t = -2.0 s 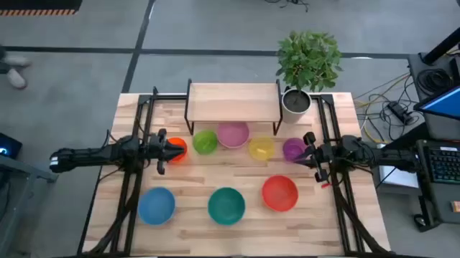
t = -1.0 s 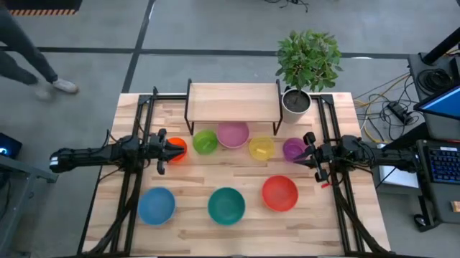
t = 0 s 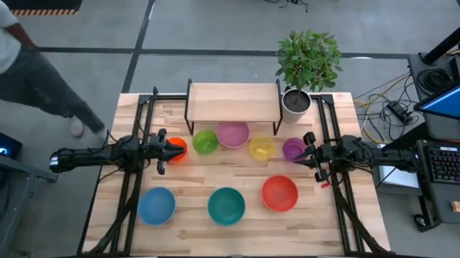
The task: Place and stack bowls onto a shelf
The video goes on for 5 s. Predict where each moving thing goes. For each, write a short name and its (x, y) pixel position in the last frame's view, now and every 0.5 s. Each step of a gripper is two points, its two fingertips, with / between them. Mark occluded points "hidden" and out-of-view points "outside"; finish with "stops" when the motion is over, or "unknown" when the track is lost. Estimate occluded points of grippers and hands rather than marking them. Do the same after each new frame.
teal bowl: (226, 206) (226, 206) (226, 206) (226, 206) (226, 206) (226, 206) (227, 206) (228, 206) (229, 206) (232, 186) (229, 126)
robot's left gripper: (185, 150)/(185, 151) (178, 138)/(177, 139) (168, 131)/(167, 132) (181, 140)/(181, 141) (206, 175)/(206, 176) (215, 191)/(216, 193) (219, 189)/(221, 198) (218, 190)/(221, 198) (219, 194)/(220, 194) (230, 167)/(230, 167) (220, 110)/(220, 110)
robot's right gripper: (292, 163)/(291, 161) (296, 159)/(296, 157) (290, 152)/(289, 150) (278, 148)/(278, 147) (276, 151)/(276, 150) (275, 152)/(275, 151) (274, 153)/(274, 152) (273, 155)/(273, 153) (271, 156)/(271, 155) stops

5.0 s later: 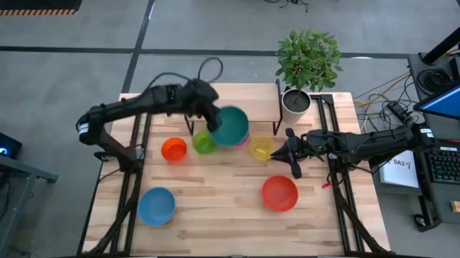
teal bowl: (229, 126) (214, 100) (210, 95) stops
robot's left gripper: (220, 110)/(220, 110) (202, 87)/(202, 87) (197, 84)/(198, 84) (196, 82)/(198, 83) (200, 78)/(203, 81) (209, 111)/(210, 116) (197, 132)/(198, 137) (191, 133)/(191, 138) (192, 133)/(193, 137) (196, 137)/(196, 142) (195, 137)/(196, 142)
robot's right gripper: (270, 158)/(270, 156) (270, 158)/(270, 156) (270, 158)/(270, 156) (270, 158)/(270, 156) (270, 157)/(270, 156) (270, 155)/(270, 154) (261, 148)/(261, 147) (259, 156)/(260, 155) (259, 160)/(260, 158) (258, 162)/(260, 156) (258, 164)/(260, 157)

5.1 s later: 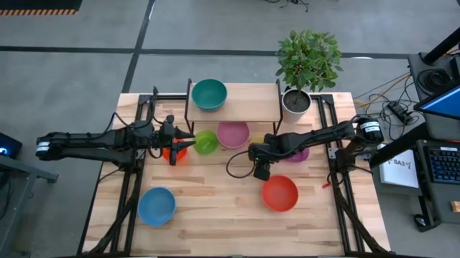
yellow bowl: (262, 148) (261, 148) (258, 149) (247, 147) (245, 118) (254, 100) stops
robot's left gripper: (195, 137)/(196, 142) (195, 137)/(196, 141) (195, 137)/(196, 141) (195, 137)/(196, 141) (195, 137)/(196, 142) (195, 137)/(196, 141) (196, 139)/(196, 143) (192, 152)/(193, 155) (193, 158)/(194, 159) (193, 164)/(194, 165) (183, 168)/(185, 170)
robot's right gripper: (257, 164)/(259, 157) (256, 161)/(257, 157) (253, 159)/(253, 159) (243, 163)/(243, 163) (243, 127)/(243, 127) (250, 110)/(250, 110) (249, 111)/(250, 106) (247, 123)/(248, 119) (247, 135)/(247, 130) (253, 141)/(253, 137) (258, 151)/(259, 147)

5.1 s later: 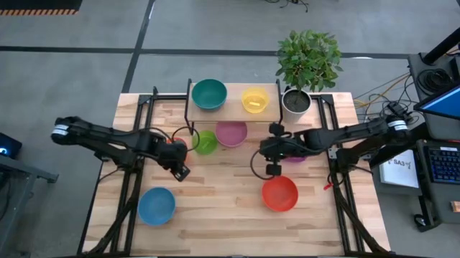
orange bowl: (174, 150) (174, 150) (174, 150) (172, 151) (172, 152) (173, 154) hidden hidden (175, 154) (185, 151) (208, 138)
robot's left gripper: (181, 168)/(182, 170) (179, 165)/(181, 168) (177, 156)/(182, 162) (178, 158)/(180, 161) (179, 161)/(179, 161) (190, 162)/(190, 162) (173, 159)/(177, 165) (176, 158)/(181, 164) (179, 162)/(180, 162) (181, 162)/(181, 162) (218, 150)/(218, 150)
robot's right gripper: (259, 152)/(259, 148) (260, 151)/(260, 146) (259, 151)/(260, 147) (259, 151)/(260, 147) (259, 151)/(260, 147) (260, 155)/(260, 151) (260, 155)/(260, 151) (259, 155)/(260, 151) (259, 155)/(260, 151) (260, 164)/(260, 160) (263, 172)/(263, 167)

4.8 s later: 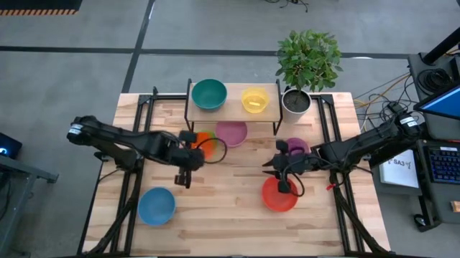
orange bowl: (201, 145) (219, 126) (237, 107) (251, 91) (252, 93) (254, 96) stops
robot's left gripper: (199, 160)/(199, 160) (235, 122)/(235, 122) (249, 103)/(249, 103) (252, 104)/(252, 104) (251, 104)/(251, 104) (253, 100)/(253, 104) (260, 92)/(260, 97) (260, 99)/(260, 99) (260, 103)/(260, 103) (242, 119)/(242, 119) (213, 131)/(213, 131)
robot's right gripper: (262, 171)/(262, 167) (270, 172)/(269, 168) (277, 172)/(277, 167) (277, 172)/(277, 167) (277, 172)/(277, 167) (277, 171)/(277, 166) (277, 171)/(277, 166) (277, 171)/(277, 166) (276, 170)/(276, 165) (275, 164)/(276, 160) (274, 154)/(276, 151)

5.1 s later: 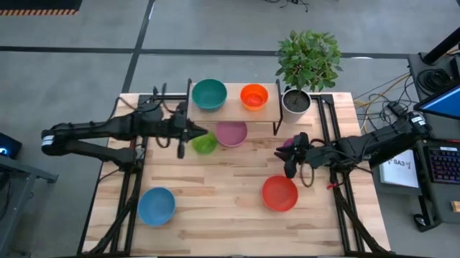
red bowl: (280, 193) (280, 193) (280, 193) (280, 193) (280, 193) (266, 185) (243, 171) (229, 142) (217, 108) (210, 89) (211, 90)
robot's left gripper: (208, 132)/(208, 132) (193, 135)/(193, 135) (190, 137)/(190, 137) (190, 137)/(190, 137) (192, 138)/(192, 138) (192, 138)/(192, 138) (191, 136)/(191, 136) (185, 135)/(185, 135) stops
robot's right gripper: (274, 153)/(276, 150) (274, 170)/(276, 168) (278, 189)/(279, 185) (274, 178)/(275, 174) (274, 180)/(274, 173) (273, 179)/(273, 179) (246, 164)/(246, 164) (225, 107)/(225, 107) (223, 82)/(223, 82) (223, 81)/(223, 81) (221, 79)/(225, 78)

